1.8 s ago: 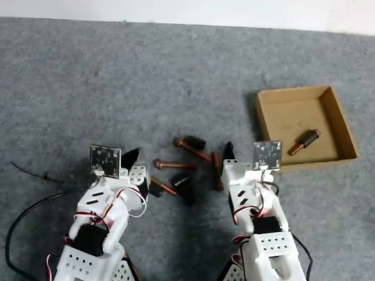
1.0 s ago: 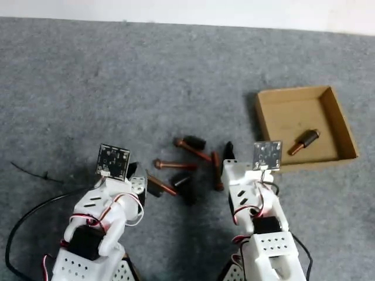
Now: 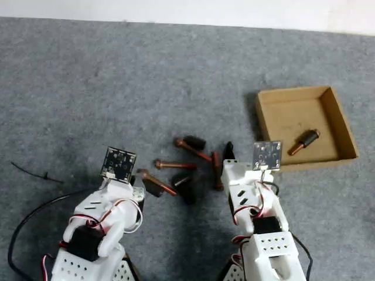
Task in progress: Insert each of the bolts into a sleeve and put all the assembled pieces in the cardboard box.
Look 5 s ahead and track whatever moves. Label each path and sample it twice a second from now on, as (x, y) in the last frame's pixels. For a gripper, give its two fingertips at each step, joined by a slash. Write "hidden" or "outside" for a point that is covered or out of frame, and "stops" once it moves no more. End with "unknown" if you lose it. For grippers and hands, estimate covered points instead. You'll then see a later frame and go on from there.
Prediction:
left gripper: (130, 175)/(134, 176) (131, 178)/(134, 179) (131, 179)/(135, 180) (128, 175)/(131, 176) (119, 167)/(122, 168) (110, 159)/(113, 160) stops
right gripper: (229, 142)/(231, 143) (229, 142)/(231, 143) (228, 146)/(231, 147) (226, 150)/(229, 151) (217, 153)/(220, 153) (198, 156)/(205, 153) (191, 144)/(203, 139) (193, 145)/(206, 138) (191, 149)/(204, 141) (189, 152)/(202, 144) (190, 151)/(200, 143)

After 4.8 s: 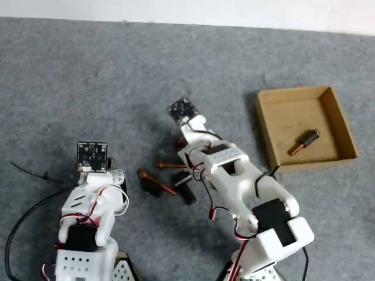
copper bolt: (192, 150) (194, 151) (198, 152) (203, 153) (200, 159) (196, 164) (197, 162) (197, 162) (197, 162) (197, 163) (196, 165)
right gripper: (189, 150)/(200, 143) (191, 151)/(200, 144) (193, 150)/(200, 145) (195, 149)/(202, 145) (190, 156)/(198, 151) (186, 161)/(195, 155) (192, 157)/(203, 150) (193, 157)/(205, 149) (191, 157)/(204, 149) stops

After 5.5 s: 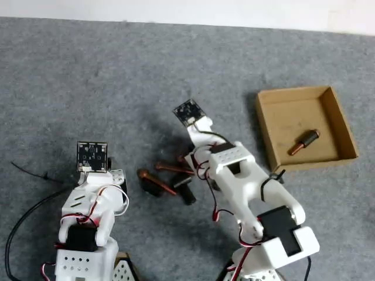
black sleeve: (195, 153) hidden hidden (202, 160) (204, 154) (210, 150) (217, 149) stops
left gripper: (108, 158)/(111, 159) (108, 158)/(111, 159) (108, 158)/(111, 159) (108, 158)/(111, 159) (108, 158)/(111, 159) (108, 158)/(111, 159) (106, 157)/(110, 158) (113, 165)/(123, 163) (126, 177)/(145, 172) (138, 184)/(154, 176) (140, 184)/(155, 176)
right gripper: (190, 160)/(204, 152) (190, 159)/(203, 152) (192, 158)/(204, 152) (195, 160)/(206, 155) (199, 157)/(210, 153) (205, 154)/(216, 149) (211, 152)/(223, 148) stops

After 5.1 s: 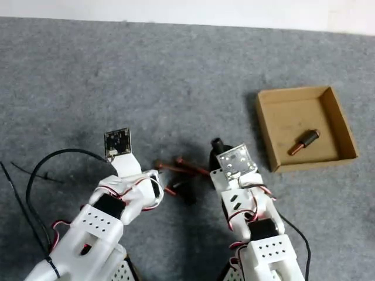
black sleeve: (220, 149) (220, 149) (220, 149) (220, 149) (220, 149) (220, 149) (220, 149) (220, 149) (212, 152) (191, 161) (175, 167)
copper bolt: (157, 182) (157, 182) (157, 182) (157, 184) (156, 187) (154, 189) (152, 191) (148, 191) (142, 185) (135, 166) (131, 151)
black sleeve: hidden hidden hidden (148, 197) (147, 197) (147, 199) (145, 201) (135, 213) (122, 229) stops
left gripper: (140, 184)/(155, 176) (140, 185)/(154, 177) (144, 185)/(158, 176) (143, 188)/(156, 178) (142, 189)/(154, 180) (142, 190)/(152, 182) (142, 190)/(150, 184) (141, 189)/(148, 185) (136, 180)/(144, 177) (128, 160)/(135, 157) (123, 143)/(130, 139)
right gripper: (213, 151)/(226, 147) (213, 151)/(226, 147) (213, 151)/(226, 147) (213, 151)/(226, 147) (213, 151)/(226, 147) (213, 151)/(226, 147) (213, 151)/(226, 147) (213, 151)/(226, 147) (205, 155)/(218, 150) (186, 164)/(196, 157) (171, 172)/(179, 163)

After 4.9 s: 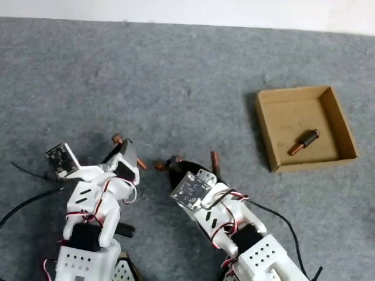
black sleeve: (175, 167) (175, 168) (175, 168) (175, 168) (178, 168) (183, 167) (187, 164) hidden hidden hidden (298, 124)
copper bolt: (129, 151) (139, 149) (149, 147) (154, 149) (165, 158) (181, 165) (198, 165) (233, 148) (267, 132) (295, 121) (296, 131)
left gripper: (121, 143)/(128, 140) (131, 141)/(138, 137) (141, 139)/(148, 134) (145, 141)/(152, 136) (156, 150)/(164, 145) (154, 155)/(171, 148) (141, 153)/(166, 144) (128, 145)/(146, 140) (115, 138)/(126, 136) (103, 132)/(109, 133) (88, 133)/(95, 134)
right gripper: (171, 172)/(179, 163) (171, 172)/(178, 163) (171, 172)/(178, 163) (171, 172)/(178, 163) (173, 172)/(181, 162) (178, 170)/(186, 160) (189, 165)/(197, 155) (224, 147)/(235, 142) (259, 130)/(272, 128) (280, 112)/(295, 113) (228, 115)/(244, 113)

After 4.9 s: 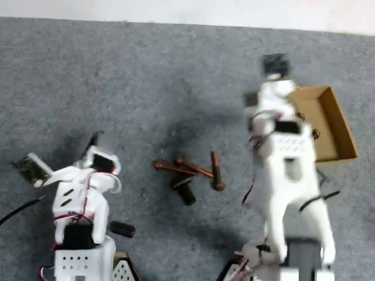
black sleeve: (122, 229) (122, 229) (122, 229) hidden hidden hidden (118, 243) hidden hidden hidden hidden
left gripper: (98, 132)/(105, 133) (47, 138)/(54, 136) (1, 166)/(8, 163) (1, 167)/(7, 163) (1, 167)/(7, 163) (1, 166)/(8, 163) (1, 166)/(8, 162) (1, 166)/(7, 163) (1, 166)/(7, 163) (1, 166)/(7, 163) outside
right gripper: (249, 97)/(267, 98) (142, 188)/(149, 176) (121, 225)/(126, 211) (113, 233)/(118, 220) (119, 222)/(123, 211) (132, 193)/(137, 184) (133, 193)/(139, 183) (118, 237)/(123, 224) (117, 244)/(122, 232) (116, 247)/(120, 235) (115, 247)/(120, 236)

